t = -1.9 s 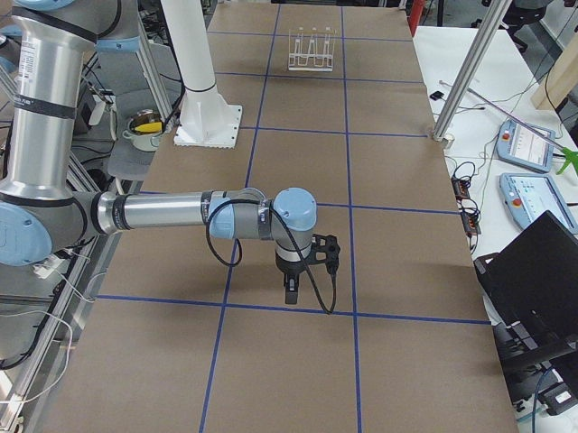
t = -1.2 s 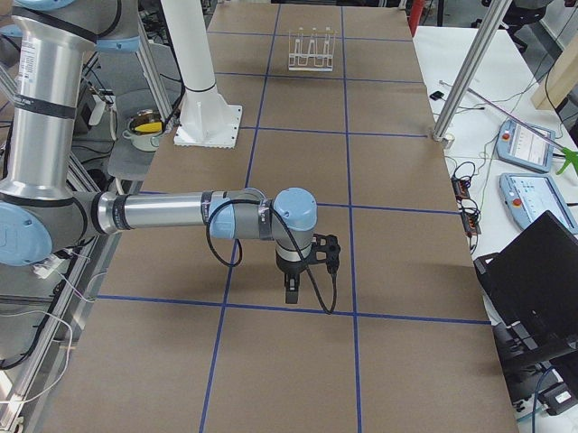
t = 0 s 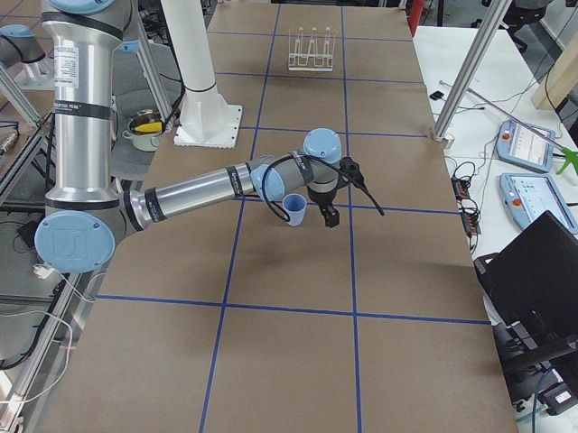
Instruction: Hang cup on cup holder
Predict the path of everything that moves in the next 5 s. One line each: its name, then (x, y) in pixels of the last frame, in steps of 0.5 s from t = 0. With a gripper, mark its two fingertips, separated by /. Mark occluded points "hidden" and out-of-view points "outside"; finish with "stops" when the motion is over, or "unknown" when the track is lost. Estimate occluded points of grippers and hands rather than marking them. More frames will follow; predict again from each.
light blue cup: (294, 209) (294, 209) (294, 209) (298, 206) (304, 199) hidden hidden hidden (306, 73) (292, 52) (289, 44)
left gripper: (331, 226)/(336, 223) (319, 225)/(324, 221) (308, 224)/(313, 220) (305, 217)/(309, 213) (310, 205)/(314, 202) (317, 183)/(321, 179) (327, 152)/(330, 148) (320, 115)/(324, 112) (303, 74)/(309, 74) (281, 62)/(293, 63) (277, 56)/(290, 57)

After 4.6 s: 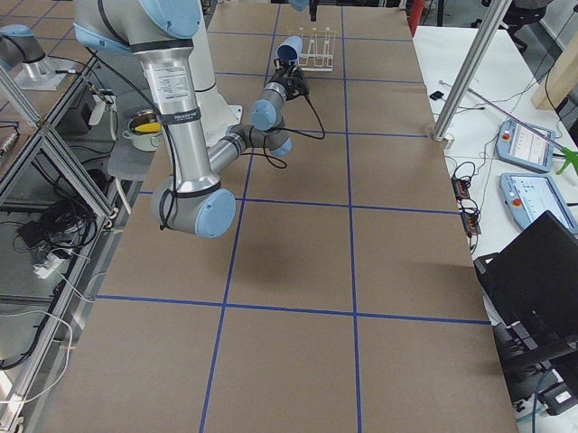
light blue cup: (290, 49) (289, 43) (289, 38) (288, 33) (288, 33) (288, 33) (288, 33) (289, 33) (305, 25) (321, 20) (331, 19)
left gripper: (278, 60)/(291, 61) (277, 56)/(290, 57) (276, 51)/(289, 52) (274, 47)/(288, 49) (274, 46)/(289, 48) (273, 46)/(287, 48) (271, 46)/(283, 47) (272, 49)/(282, 49) (292, 81)/(303, 79) (322, 144)/(330, 142) (341, 204)/(346, 201)
right gripper: (313, 21)/(313, 16) (306, 22)/(308, 18) (298, 23)/(302, 20) (291, 25)/(297, 22) (290, 28)/(296, 24) (290, 29)/(295, 24) (290, 29)/(295, 24) (291, 28)/(296, 23) (308, 14)/(309, 11) (323, 9)/(324, 6) (332, 10)/(333, 7)

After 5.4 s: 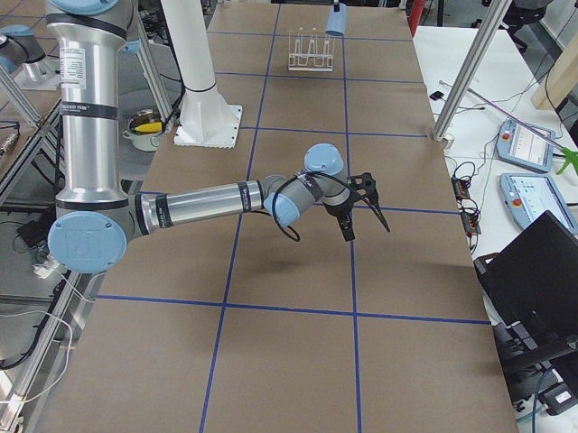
light blue cup: (336, 20) (331, 20) (326, 21) (327, 23) (329, 27) (329, 30) (329, 34) (329, 40) (329, 46) (329, 51) (328, 51)
left gripper: (348, 241)/(351, 238) (340, 262)/(344, 259) (333, 284)/(336, 281) (331, 289)/(334, 285) (331, 290)/(333, 286) (331, 290)/(333, 286) stops
right gripper: (336, 12)/(337, 8) (330, 15)/(331, 11) (325, 18)/(325, 14) (325, 22)/(326, 17) (327, 26)/(328, 20) (327, 30)/(328, 25) (327, 34)/(328, 29) (327, 40)/(328, 34) (328, 45)/(328, 40) (328, 50)/(329, 44) outside

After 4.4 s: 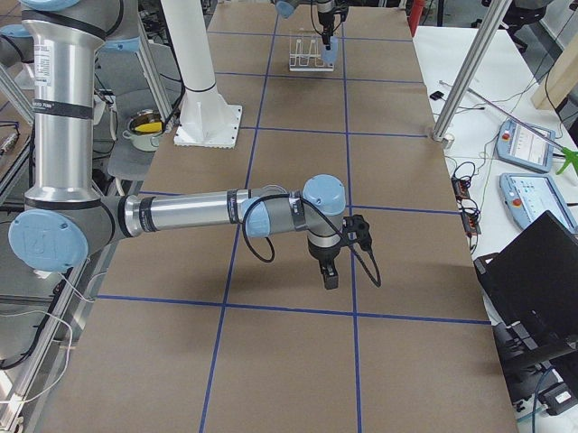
left gripper: (331, 290)/(332, 286) (329, 293)/(331, 289) (328, 297)/(329, 292) (326, 300)/(327, 296) (325, 301)/(326, 297) stops

